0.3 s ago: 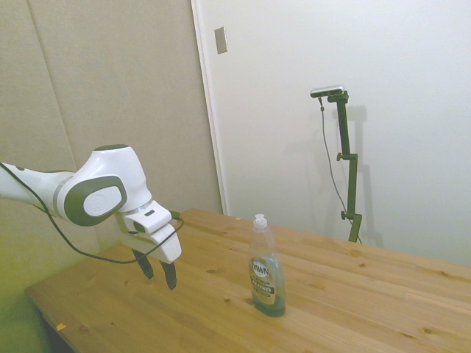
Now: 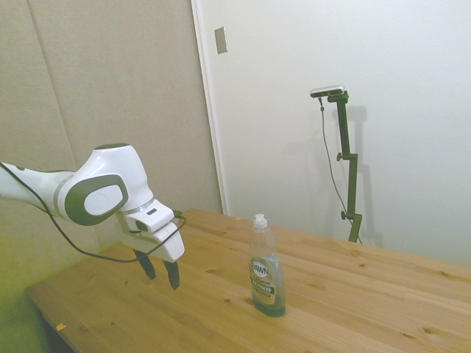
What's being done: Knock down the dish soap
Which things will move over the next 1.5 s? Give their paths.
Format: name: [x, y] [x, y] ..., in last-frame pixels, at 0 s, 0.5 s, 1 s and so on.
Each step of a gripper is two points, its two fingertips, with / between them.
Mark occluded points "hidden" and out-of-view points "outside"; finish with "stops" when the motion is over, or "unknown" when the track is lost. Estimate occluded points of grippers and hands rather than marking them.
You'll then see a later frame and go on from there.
gripper: [174, 283]/[154, 274] [206, 275]/[185, 266] [229, 273]/[216, 266] [247, 269]/[244, 267]

